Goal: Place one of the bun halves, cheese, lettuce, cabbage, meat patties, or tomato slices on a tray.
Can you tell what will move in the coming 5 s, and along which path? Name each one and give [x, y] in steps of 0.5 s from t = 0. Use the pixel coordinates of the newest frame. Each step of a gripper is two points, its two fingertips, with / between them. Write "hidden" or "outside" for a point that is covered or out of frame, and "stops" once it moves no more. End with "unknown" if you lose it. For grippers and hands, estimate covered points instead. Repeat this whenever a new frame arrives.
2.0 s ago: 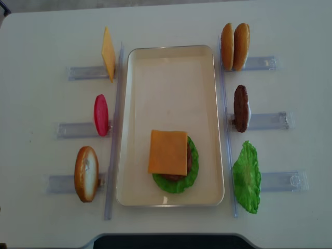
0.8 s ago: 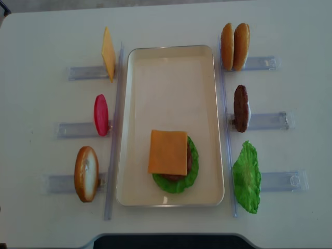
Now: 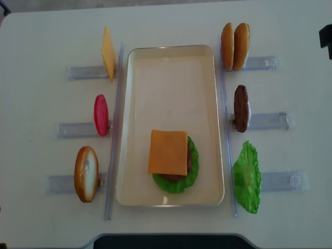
black robot gripper: outside outside outside [242, 6]/[262, 1] [230, 18]/[251, 13] [220, 30]/[243, 26] [216, 33]/[238, 31] [217, 35]/[238, 33] [218, 38]/[238, 36] [217, 41]/[238, 38] [217, 43]/[237, 41]

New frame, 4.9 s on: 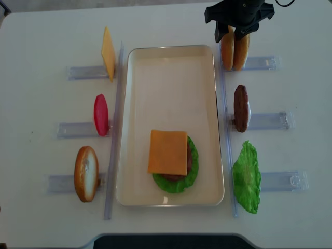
sesame top bun half: [227, 46] [227, 46] [227, 46] [228, 46] [229, 45] [233, 39] [237, 32] [240, 23] [242, 18] [251, 51] [251, 95]
black robot gripper: [217, 43]/[237, 40] [216, 45]/[236, 43] [216, 47]/[236, 45] [222, 48]/[236, 46] [224, 47]/[237, 44] [228, 38]/[241, 36] [232, 29]/[246, 27] [235, 25]/[250, 22] [236, 19]/[252, 16] [244, 52]/[261, 49] [243, 99]/[262, 100]

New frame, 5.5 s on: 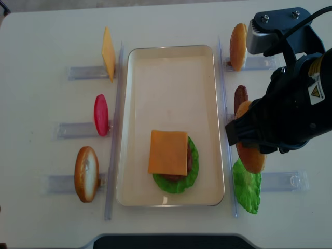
sesame top bun half: [250, 137] [245, 152] [224, 158] [191, 170] [168, 172] [164, 144] [160, 136] [154, 129] [152, 126] [153, 124] [157, 130]
black robot gripper: [243, 144]/[262, 149] [238, 158]/[259, 164] [219, 164]/[239, 168] [186, 175]/[205, 176] [166, 176]/[182, 175] [164, 142]/[177, 144] [161, 131]/[174, 134] [157, 121]/[169, 125] [155, 118]/[167, 122] [156, 115]/[167, 120] [160, 121]/[171, 127]

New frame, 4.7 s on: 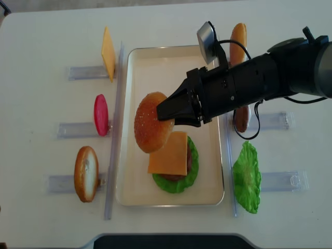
sesame top bun half: [154, 122] [158, 135] [164, 133] [166, 136] [166, 144] [167, 147] [167, 149] [169, 151] stops
black robot gripper: [158, 114]/[169, 119] [162, 127]/[173, 132] [168, 125]/[178, 131] [170, 129]/[180, 134] [169, 136]/[180, 142] [170, 139]/[180, 145] [170, 141]/[181, 146] [172, 144]/[183, 149] [173, 145]/[183, 150] [172, 143]/[183, 150] [171, 140]/[183, 149]

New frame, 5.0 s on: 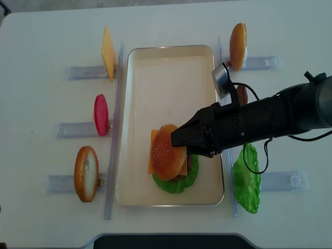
black robot gripper: [171, 140]/[183, 149] [172, 139]/[185, 147] [174, 141]/[187, 147] [176, 138]/[189, 143] [177, 135]/[190, 139] [194, 131]/[207, 134] [228, 126]/[242, 128] [274, 119]/[288, 121] outside outside outside

